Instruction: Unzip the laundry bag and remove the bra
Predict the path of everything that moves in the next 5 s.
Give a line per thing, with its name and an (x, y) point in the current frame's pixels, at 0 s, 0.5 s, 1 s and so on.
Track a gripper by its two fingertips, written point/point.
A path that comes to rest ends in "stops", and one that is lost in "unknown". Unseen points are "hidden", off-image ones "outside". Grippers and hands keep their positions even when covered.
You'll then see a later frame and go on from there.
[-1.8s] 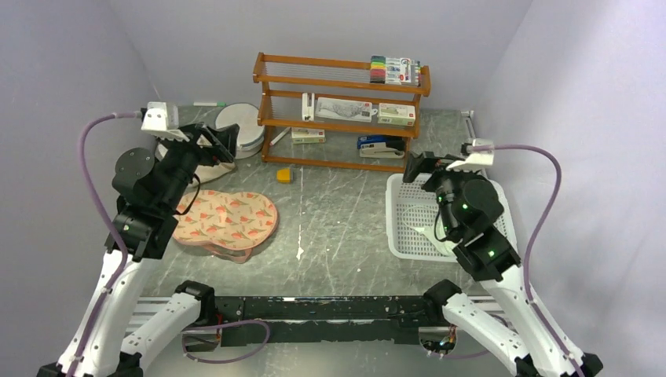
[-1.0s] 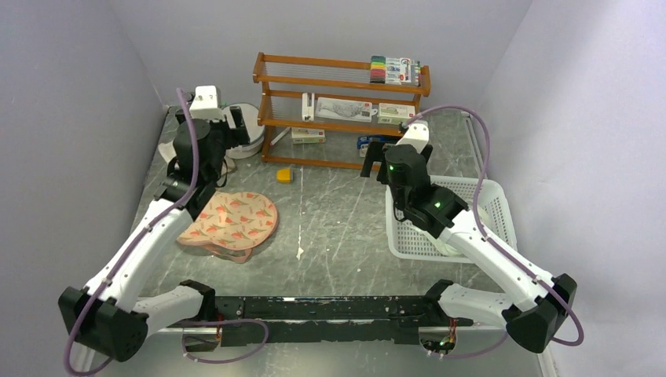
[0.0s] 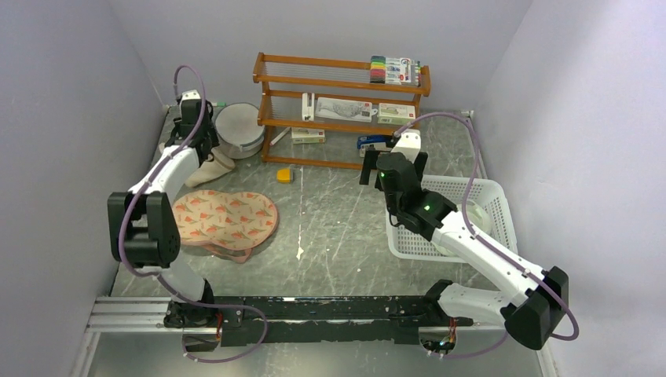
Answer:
beige round mesh laundry bag: (198, 165) (199, 153) (221, 128) (292, 190) (318, 202) (315, 209) (322, 208) (326, 212) (331, 213) stops
robot's left gripper: (193, 143)/(208, 139) (194, 127)/(194, 127) (211, 110)/(211, 110) (294, 158)/(294, 158) (312, 186)/(312, 186) (314, 187)/(314, 187) (304, 157)/(315, 181) (304, 152)/(316, 174) (312, 151)/(324, 170) (330, 170)/(345, 177) (352, 179)/(367, 186)
robot's right gripper: (368, 164)/(402, 168) (365, 162)/(399, 165) (356, 162)/(391, 159) (337, 173)/(367, 158) (335, 184)/(361, 168) (327, 206)/(333, 199) (333, 201)/(334, 201) (320, 205)/(328, 205) (340, 201)/(357, 198) (392, 176)/(419, 173) (407, 183)/(435, 182)

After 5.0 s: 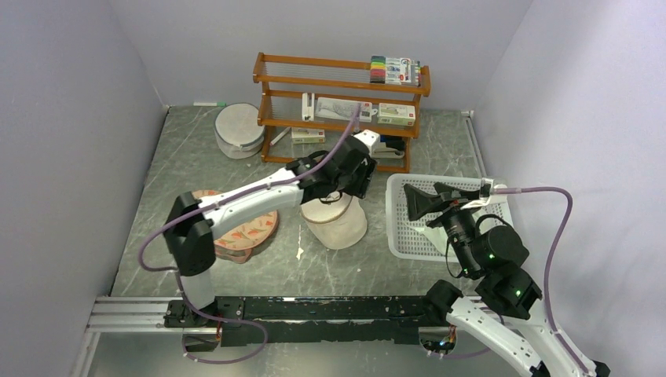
beige round mesh laundry bag: (334, 213) (332, 218) (332, 219) (331, 217) (326, 218) (323, 217) (323, 221) stops
robot's left gripper: (353, 179)/(368, 186) (339, 187)/(356, 196) (331, 179)/(351, 188) (336, 192)/(338, 193) (327, 191)/(327, 191) (325, 195)/(325, 195) (332, 201)/(332, 201) stops
robot's right gripper: (407, 183)/(435, 181) (402, 185)/(431, 182) (395, 185)/(424, 183) (393, 186)/(422, 183) (371, 195)/(399, 188) (359, 190)/(376, 184) (350, 196)/(354, 192) (348, 200)/(349, 197) (346, 202)/(348, 199) stops

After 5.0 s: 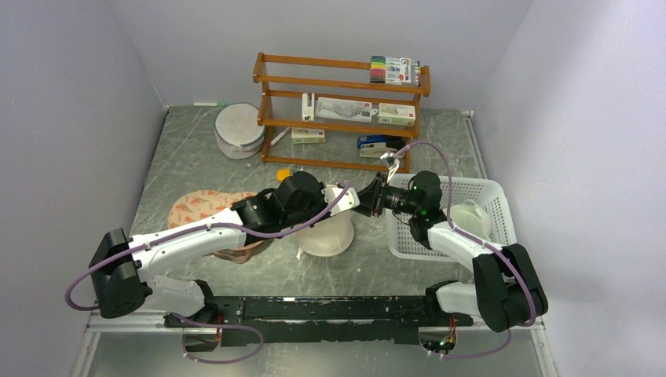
beige round mesh laundry bag: (324, 222) (332, 222) (340, 223) (347, 222) (346, 223) (345, 224) (334, 215) (332, 208) (341, 213) (346, 215) (335, 212)
robot's left gripper: (333, 203)/(333, 203) (332, 202)/(332, 202) (328, 194)/(331, 202) (330, 189)/(339, 214) (324, 178)/(339, 207) (336, 189)/(344, 201) (333, 191)/(333, 191) (326, 185)/(326, 185) (324, 175)/(338, 201) (335, 193)/(339, 199) (331, 189)/(331, 189)
robot's right gripper: (342, 203)/(343, 201) (345, 202)/(345, 201) (354, 197)/(355, 196) (340, 195)/(340, 194) (346, 191)/(347, 191) (343, 192)/(344, 192) (347, 190)/(348, 189) (365, 180)/(365, 180) (353, 187)/(354, 187) (341, 193)/(342, 193) (364, 182)/(364, 181)

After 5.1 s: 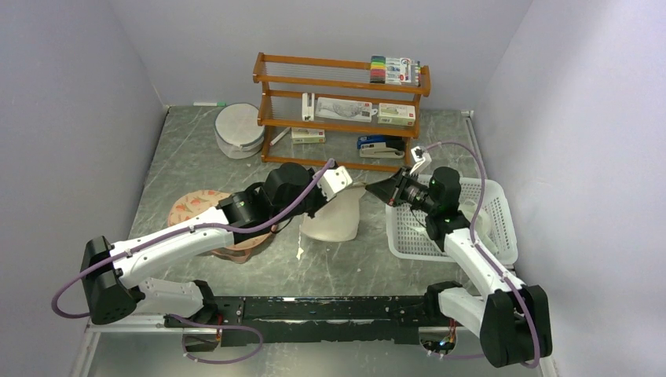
robot's left gripper: (331, 188)/(331, 188) (329, 184)/(339, 203) (333, 193)/(333, 193) (328, 186)/(328, 186) (325, 180)/(335, 198) (327, 186)/(334, 197) (333, 191)/(340, 206) (328, 192)/(328, 192) (322, 186)/(326, 194) (325, 183)/(336, 208) (327, 188)/(329, 192)
robot's right gripper: (368, 186)/(368, 186) (353, 185)/(353, 184) (339, 190)/(339, 190) (361, 185)/(361, 185) (343, 190)/(344, 190) (340, 192)/(341, 191) (340, 192)/(341, 191) (343, 191)/(344, 190) (362, 190)/(362, 190) (351, 191)/(351, 190) (341, 193)/(342, 193)

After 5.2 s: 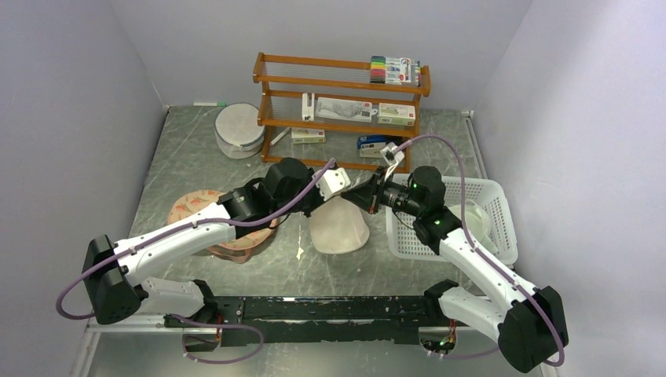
beige round mesh laundry bag: (338, 221) (337, 219) (317, 194) (315, 200) (317, 208) (316, 208) (316, 208) (316, 208) (314, 207) (314, 206) (326, 209)
robot's left gripper: (328, 191)/(328, 191) (323, 188)/(323, 188) (301, 161)/(301, 161) (316, 182)/(320, 191) (286, 144)/(307, 170) (211, 126)/(240, 128) (190, 125)/(221, 122) (187, 125)/(217, 122) (190, 126)/(221, 123) (208, 129)/(236, 128) (242, 136)/(269, 143)
robot's right gripper: (343, 193)/(343, 192) (342, 192)/(342, 192) (336, 188)/(338, 186) (351, 186)/(360, 182) (347, 184)/(360, 179) (297, 186)/(319, 167) (270, 227)/(284, 197) (280, 207)/(282, 201) (291, 185)/(293, 184) (329, 184)/(331, 185) (358, 208)/(375, 216)

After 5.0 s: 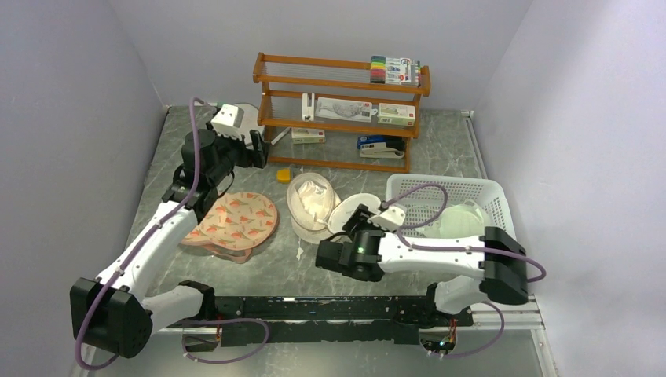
robot's left gripper: (243, 137)/(270, 143) (268, 161)/(288, 169) (284, 194)/(292, 197) (290, 197)/(290, 197) stops
robot's right gripper: (359, 209)/(377, 218) (348, 201)/(381, 202) (304, 203)/(331, 193) (305, 182)/(315, 179) (306, 185)/(315, 182) (306, 187)/(314, 185) (312, 182)/(312, 182) (312, 169)/(313, 169) (310, 169)/(311, 168) (305, 168)/(319, 163) (299, 211)/(317, 198)

